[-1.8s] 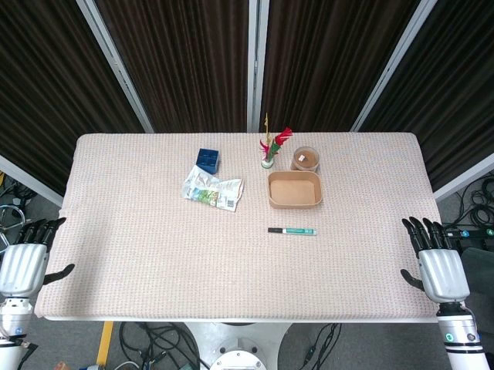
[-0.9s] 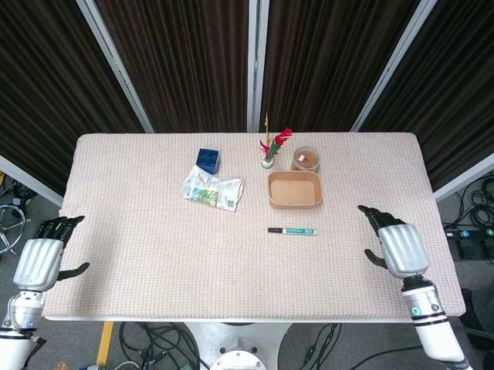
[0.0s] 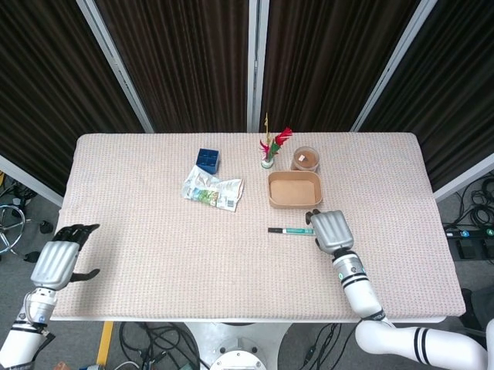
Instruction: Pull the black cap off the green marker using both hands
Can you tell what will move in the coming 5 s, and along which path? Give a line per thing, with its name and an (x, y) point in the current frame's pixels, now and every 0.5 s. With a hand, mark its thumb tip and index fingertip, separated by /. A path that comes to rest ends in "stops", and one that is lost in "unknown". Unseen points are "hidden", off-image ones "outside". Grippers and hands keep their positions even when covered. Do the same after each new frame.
green marker: (296, 231) (296, 231) (296, 231) (296, 231) (296, 231) (296, 231) (296, 232) (298, 219) (296, 203) (277, 202) (266, 201)
black marker cap: (275, 230) (275, 230) (275, 230) (275, 230) (275, 230) (275, 230) (275, 234) (277, 221) (274, 204) (255, 203) (243, 202)
left robot hand: (99, 271)/(99, 226) (98, 269)/(97, 224) (97, 269)/(96, 224) (96, 270)/(96, 225) (95, 271)/(95, 226) (96, 272)/(96, 227) (98, 272)/(97, 227) (107, 263)/(107, 218) (122, 247)/(124, 202) (157, 230)/(160, 189) (190, 224)/(192, 186)
right robot hand: (316, 240)/(307, 223) (312, 238)/(304, 223) (309, 237)/(302, 224) (309, 236)/(302, 226) (307, 235)/(301, 227) (305, 234)/(300, 228) (306, 234)/(301, 228) (308, 221)/(305, 214) (308, 207)/(305, 198) (287, 205)/(285, 196) (275, 204)/(273, 195)

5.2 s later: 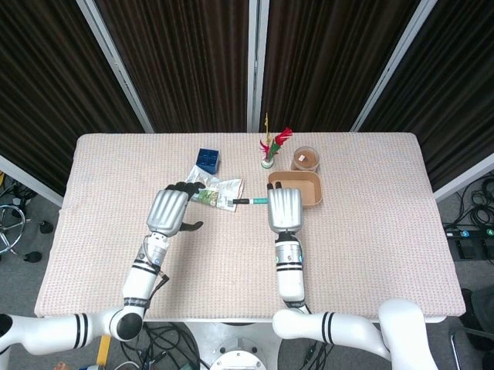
green marker: (263, 200) (265, 200) (257, 200) (253, 201) (249, 201) (248, 203) (250, 202) (269, 206) (279, 219) (278, 233) (276, 238)
black marker cap: (241, 201) (242, 200) (234, 201) (230, 202) (227, 203) (225, 203) (225, 204) (208, 210) (211, 223) (216, 226) (217, 224)
left robot hand: (202, 223)/(205, 187) (218, 217)/(218, 184) (222, 215)/(222, 188) (223, 214)/(224, 194) (222, 209)/(223, 197) (222, 206)/(223, 200) (221, 207)/(222, 200) (205, 212)/(204, 207) (207, 225)/(207, 219) (208, 236)/(208, 217) (182, 234)/(180, 205)
right robot hand: (272, 203)/(270, 194) (274, 203)/(272, 193) (265, 203)/(262, 194) (261, 204)/(258, 194) (258, 204)/(255, 195) (256, 206)/(253, 197) (259, 205)/(256, 196) (279, 209)/(276, 200) (289, 221)/(286, 214) (289, 229)/(285, 217) (317, 235)/(313, 214)

